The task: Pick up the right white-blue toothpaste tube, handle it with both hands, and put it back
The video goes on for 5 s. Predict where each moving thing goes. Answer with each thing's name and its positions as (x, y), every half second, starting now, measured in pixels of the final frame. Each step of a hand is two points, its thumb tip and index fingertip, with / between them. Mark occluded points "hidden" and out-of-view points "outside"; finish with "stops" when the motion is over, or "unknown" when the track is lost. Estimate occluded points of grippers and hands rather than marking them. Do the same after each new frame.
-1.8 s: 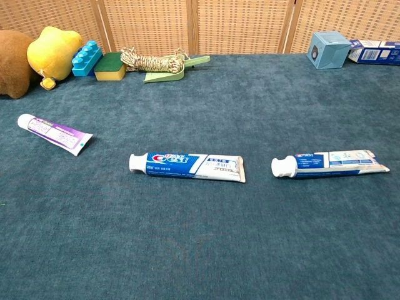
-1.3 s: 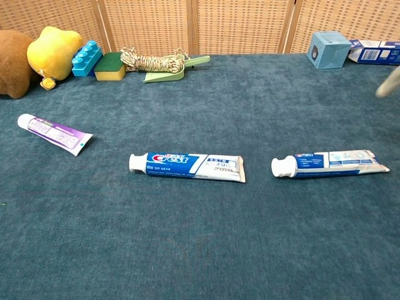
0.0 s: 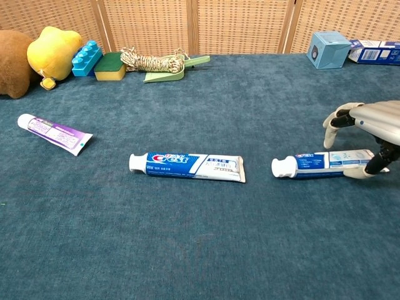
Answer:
white-blue toothpaste tube: (329, 164) (328, 165) (314, 166) (313, 152) (317, 134) (316, 113) (296, 121) (279, 121) (252, 121) (247, 127) (248, 125)
left robot hand: outside outside outside outside outside (0, 96)/(31, 64) (51, 92)/(80, 62) (116, 101)/(140, 77) (161, 110)/(182, 84) (176, 106)/(198, 89) (179, 102)/(197, 87)
right robot hand: (344, 172)/(327, 147) (347, 175)/(332, 151) (332, 174)/(321, 153) (327, 159)/(323, 140) (327, 141)/(328, 122) (331, 118)/(329, 101) (312, 126)/(311, 108) (296, 128)/(296, 109) (271, 128)/(271, 109) (260, 136)/(262, 116) (261, 134)/(264, 114)

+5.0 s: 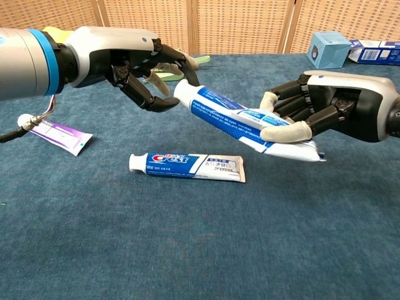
white-blue toothpaste tube: (248, 125) (249, 128) (251, 128) (252, 129) (255, 124) (257, 119) (262, 115) (271, 110) (275, 100) (306, 98) (325, 120)
left robot hand: (179, 101)/(198, 87) (180, 109)/(193, 93) (178, 108)/(191, 91) (180, 109)/(194, 94) (181, 106)/(191, 90) (180, 103)/(188, 88) (178, 102)/(183, 91) (175, 102)/(177, 96) (161, 88)/(170, 77) (55, 54)/(76, 33) outside
right robot hand: (261, 134)/(264, 114) (262, 136)/(264, 116) (265, 136)/(267, 116) (266, 137)/(268, 117) (270, 130)/(274, 111) (273, 123)/(279, 107) (276, 116)/(286, 103) (279, 107)/(291, 97) (284, 96)/(298, 87) (314, 94)/(328, 83) (343, 105)/(342, 100)

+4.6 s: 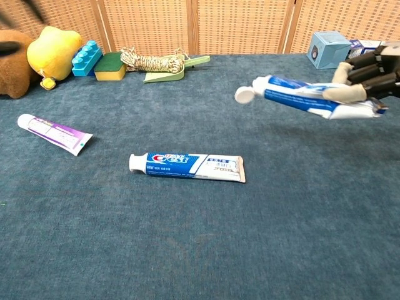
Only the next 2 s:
white-blue toothpaste tube: (316, 99) (329, 128) (334, 140) stops
right robot hand: (323, 94)/(337, 83) (350, 109)/(344, 106) (385, 90)/(372, 86) outside outside

